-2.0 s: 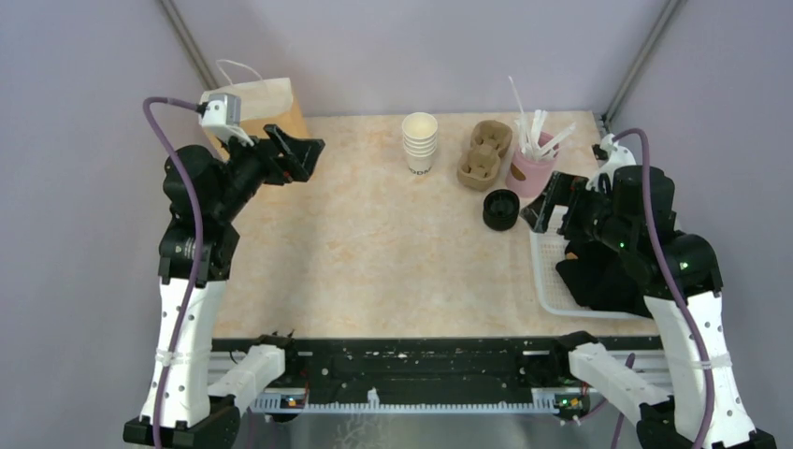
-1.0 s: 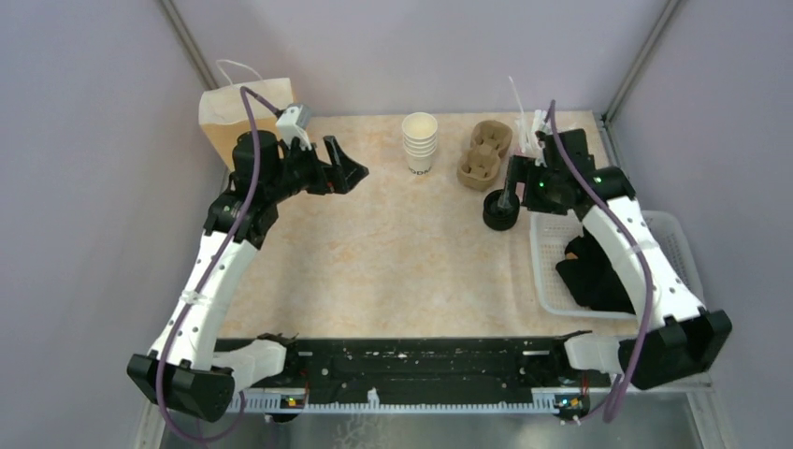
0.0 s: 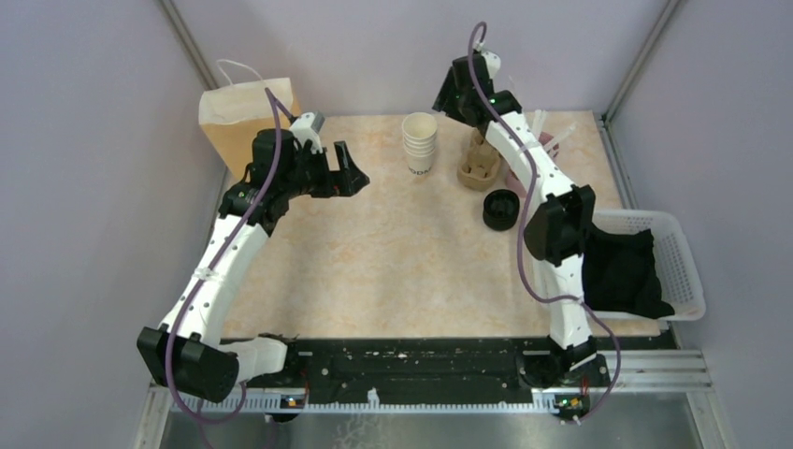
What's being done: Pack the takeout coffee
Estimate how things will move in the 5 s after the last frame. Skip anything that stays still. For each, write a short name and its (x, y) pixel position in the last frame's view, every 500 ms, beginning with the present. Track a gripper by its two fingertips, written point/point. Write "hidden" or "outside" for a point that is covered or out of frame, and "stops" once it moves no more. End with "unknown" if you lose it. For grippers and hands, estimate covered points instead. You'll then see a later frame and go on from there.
white paper cup: (420, 133) (420, 133) (419, 127) (419, 108) (421, 117) (427, 180) (433, 243) (435, 283) stops
robot's left gripper: (337, 179)/(368, 179) (335, 179)/(366, 179) (335, 179)/(366, 179) (336, 179)/(367, 179) (338, 180)/(369, 180) (341, 207)/(369, 202) (349, 228)/(374, 218) (356, 228)/(379, 215) (357, 229)/(380, 217) stops
robot's right gripper: (437, 106)/(457, 114) (425, 123)/(435, 125) (435, 121)/(435, 121) (433, 110)/(433, 110) (438, 84)/(438, 84) (440, 233)/(441, 233) (443, 260)/(443, 260) (445, 262)/(445, 262) (437, 257)/(453, 250) (463, 206)/(492, 203) (472, 209)/(491, 205)

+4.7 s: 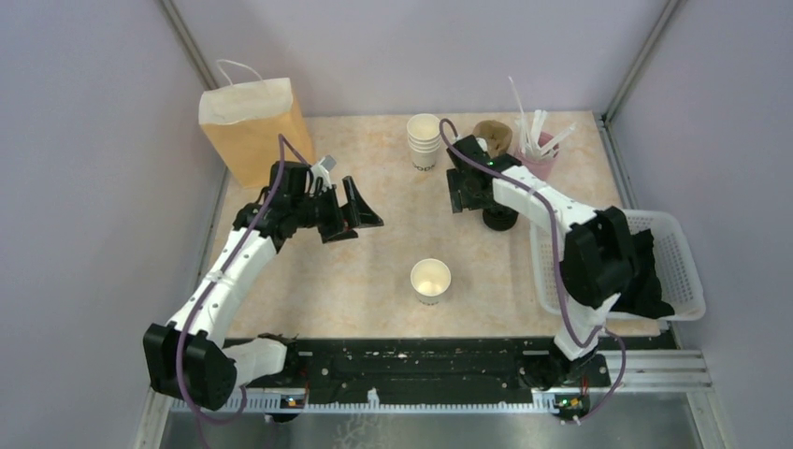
black cup lid: (501, 206) (501, 206) (501, 206) (501, 206) (501, 206) (495, 205) (458, 216) (441, 223) stops
robot's left gripper: (359, 233)/(382, 222) (361, 230)/(385, 219) (361, 229)/(385, 217) (361, 229)/(385, 217) (361, 229)/(385, 217) (362, 228)/(385, 216) (370, 219)/(391, 205) (370, 220)/(390, 206) (372, 226)/(393, 210) stops
robot's right gripper: (464, 209)/(490, 204) (474, 207)/(488, 204) (477, 204)/(487, 202) (482, 202)/(490, 201) (483, 202)/(487, 202) (485, 200)/(487, 199) (474, 175)/(479, 175) (444, 209)/(472, 204) (428, 228)/(456, 216) (429, 227)/(453, 217) (441, 217)/(463, 208)

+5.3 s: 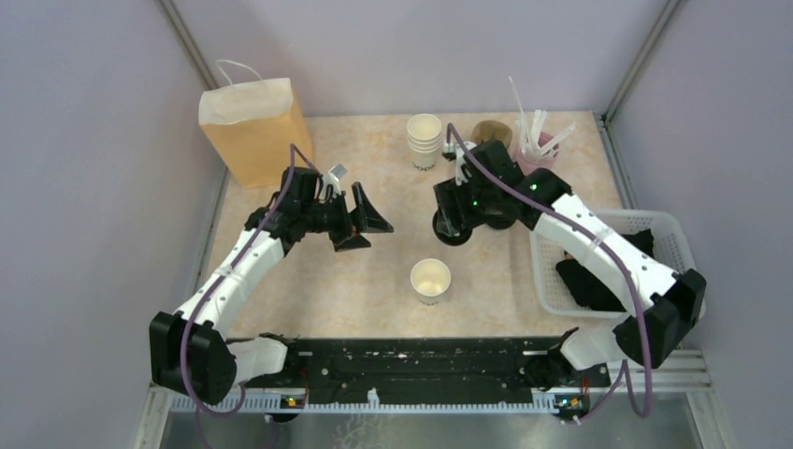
black cup lid: (451, 227) (437, 253) (433, 266) (430, 275) stops
robot's left gripper: (372, 242)/(392, 228) (370, 249)/(391, 235) (370, 252)/(390, 238) (369, 254)/(390, 240) (368, 254)/(390, 240) (368, 254)/(390, 240) (368, 254)/(390, 240) (373, 257)/(394, 243) (409, 280)/(427, 269) (412, 282)/(423, 275) (414, 283)/(421, 278)
robot's right gripper: (441, 227)/(465, 216) (425, 269)/(448, 256) (420, 274)/(442, 259) (418, 276)/(440, 261) (417, 278)/(440, 263) (421, 281)/(443, 265) (419, 280)/(442, 264) (415, 281)/(445, 262) (441, 264)/(465, 265) (440, 271)/(452, 276) (440, 274)/(448, 279)

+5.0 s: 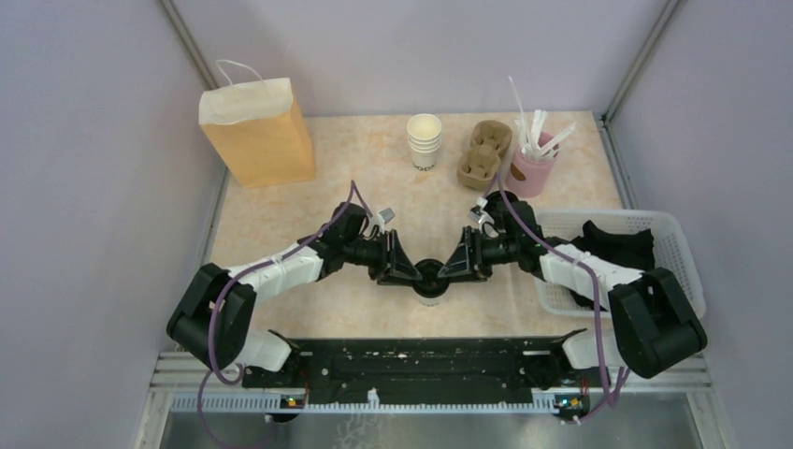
robot's left gripper: (414, 283)/(421, 278) (402, 284)/(421, 274) (399, 283)/(412, 276) (401, 283)/(414, 275) (406, 278)/(413, 274) (409, 282)/(414, 279) (398, 280)/(413, 274) (402, 272)/(423, 264) (415, 268)/(429, 263) stops
robot's right gripper: (439, 273)/(448, 278) (441, 270)/(449, 275) (442, 271)/(451, 276) (442, 270)/(451, 275) (441, 269)/(449, 275) (444, 269)/(451, 276) (445, 267)/(454, 273) (443, 264)/(459, 273) (434, 283)/(449, 292) (437, 286)/(447, 294) (437, 289)/(445, 298)

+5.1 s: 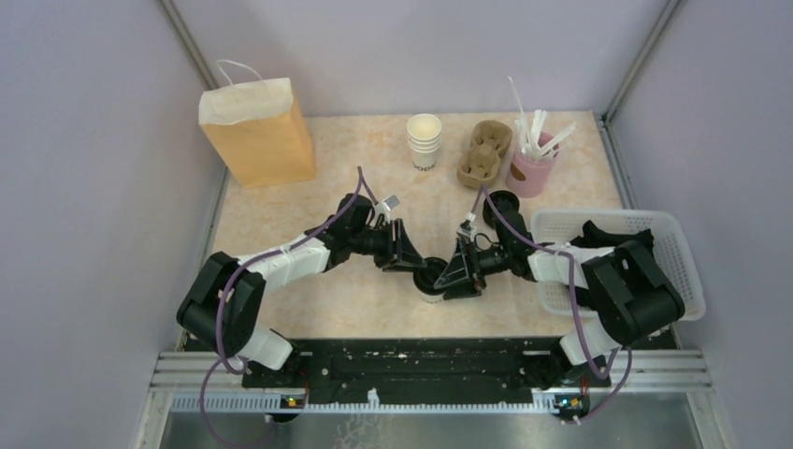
white paper cup: (432, 279) (438, 280) (452, 282) (489, 282) stops
black cup lid: (432, 275) (438, 275) (453, 277) (490, 277) stops
robot's left gripper: (417, 271)/(425, 267) (408, 276)/(427, 269) (431, 281)/(446, 273) (468, 276)/(486, 268) (457, 248)/(480, 243) (346, 165)/(377, 157) (369, 174)/(396, 167) (358, 173)/(387, 177) stops
robot's right gripper: (436, 289)/(445, 298) (441, 273)/(460, 279) (456, 233)/(483, 235) (481, 239)/(512, 240) (486, 228)/(519, 228) (484, 227)/(518, 227) (468, 180)/(494, 180) (453, 156)/(466, 157) (458, 150)/(471, 153) (459, 155)/(469, 157) (462, 157)/(467, 158)

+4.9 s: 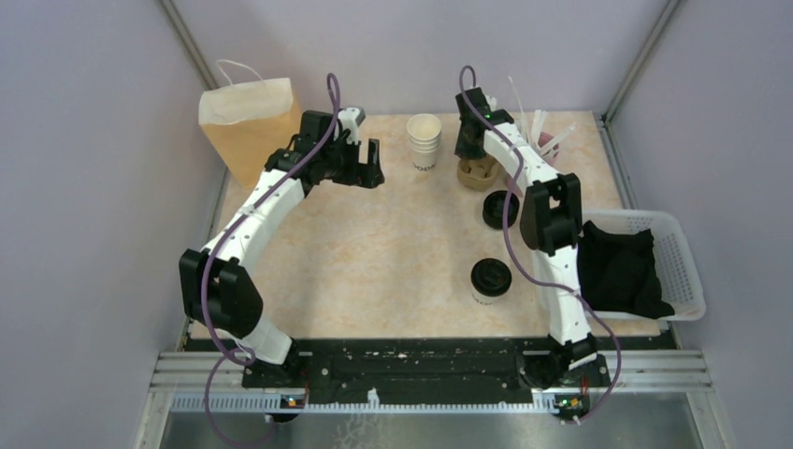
brown cardboard cup carrier: (484, 153) (484, 151) (484, 147) (479, 143) (473, 129) (458, 136) (435, 176) (433, 178) (433, 162) (426, 140) (425, 126)
robot's left gripper: (353, 174)/(383, 179) (355, 174)/(385, 179) (357, 175)/(387, 180) (358, 175)/(387, 180) (359, 175)/(388, 179) (380, 158)/(395, 143) (403, 163)/(411, 149) (405, 158)/(406, 156) (401, 148)/(401, 148) (387, 131)/(387, 131) (385, 123)/(385, 123)
robot's right gripper: (461, 157)/(467, 158) (463, 157)/(468, 158) (465, 155)/(469, 156) (460, 152)/(464, 151) (458, 135)/(462, 135) (436, 178)/(440, 176) (422, 203)/(425, 200) (421, 204)/(425, 201) (417, 191)/(446, 182) (466, 168)/(479, 183) (467, 148)/(470, 155)

